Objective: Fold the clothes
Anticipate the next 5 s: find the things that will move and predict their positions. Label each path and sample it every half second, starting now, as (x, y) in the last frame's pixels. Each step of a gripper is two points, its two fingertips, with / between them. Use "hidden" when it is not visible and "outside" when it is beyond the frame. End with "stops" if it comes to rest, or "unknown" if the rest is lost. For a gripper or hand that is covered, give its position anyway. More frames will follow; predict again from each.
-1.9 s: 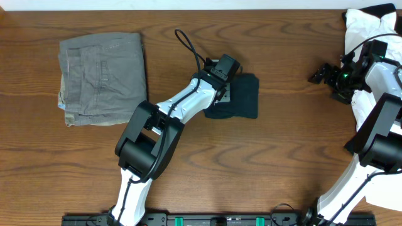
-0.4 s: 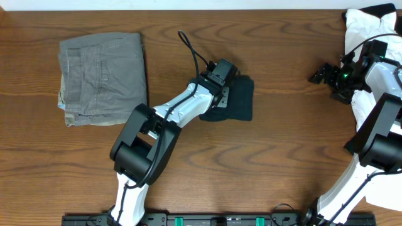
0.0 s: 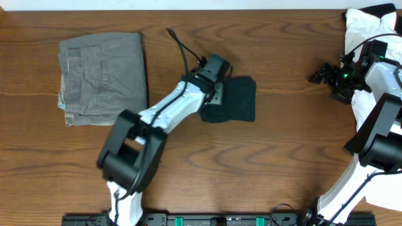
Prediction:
folded black garment: (229, 99) (229, 99) (229, 99) (229, 99) (229, 99) (228, 100) (227, 99) (202, 69) (168, 57) (134, 51) (100, 46)
robot's left gripper: (205, 86)/(223, 89) (204, 96)/(223, 97) (205, 108)/(223, 108) (206, 106)/(226, 105) (208, 111)/(229, 110) (215, 112)/(224, 111) (217, 108)/(218, 108) (198, 72)/(199, 72) (164, 36)/(165, 36) (114, 13)/(116, 13) (83, 25)/(84, 24)

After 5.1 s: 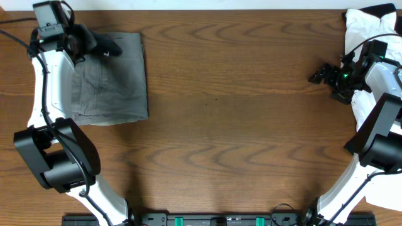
folded black garment: (93, 45) (95, 55) (97, 64) (98, 70) stops
robot's left gripper: (84, 32)/(85, 31) (92, 55)/(93, 54) (100, 78)/(103, 75) (92, 73)/(105, 62) (88, 47)/(89, 47) (67, 68)/(68, 67) (67, 76)/(67, 76) (67, 50)/(68, 49) (77, 71)/(77, 71) (79, 58)/(79, 58) (97, 72)/(97, 71)

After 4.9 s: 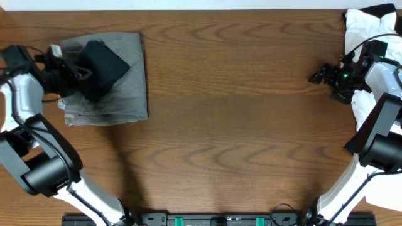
robot's left gripper: (90, 65)/(90, 64) (110, 87)/(110, 86) (93, 49)/(94, 48) (90, 44)/(91, 44) (90, 39)/(91, 39) outside (114, 26)/(125, 15) (113, 36)/(129, 18) stops
robot's right gripper: (311, 80)/(331, 95) (311, 80)/(331, 95) (311, 80)/(331, 95) (311, 80)/(331, 95) (311, 80)/(331, 95) (311, 80)/(331, 95) (311, 80)/(331, 95) (311, 79)/(330, 94) (329, 32)/(362, 40) (341, 140)/outside (312, 154)/(361, 137)

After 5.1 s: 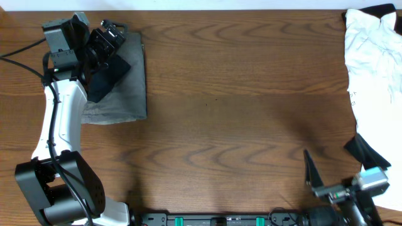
robot's left gripper: (113, 36)/(129, 18) (113, 36)/(129, 18) (113, 36)/(129, 18) (113, 36)/(129, 18) (113, 36)/(129, 18) (113, 36)/(129, 18) (106, 45)/(124, 26) (106, 83)/(135, 76) (119, 117)/(144, 111) (109, 122)/(135, 116) (106, 123)/(140, 120)
robot's right gripper: (307, 147)/(354, 132) (291, 126)/(333, 114) (285, 126)/(321, 117) (285, 130)/(319, 123) stops

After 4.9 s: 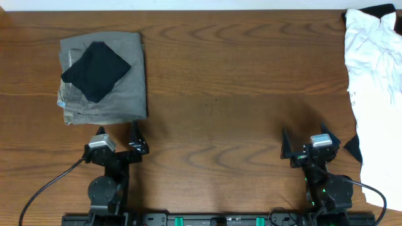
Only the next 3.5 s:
robot's left gripper: (105, 122)/(138, 119) (111, 123)/(146, 124) (117, 122)/(152, 127) stops

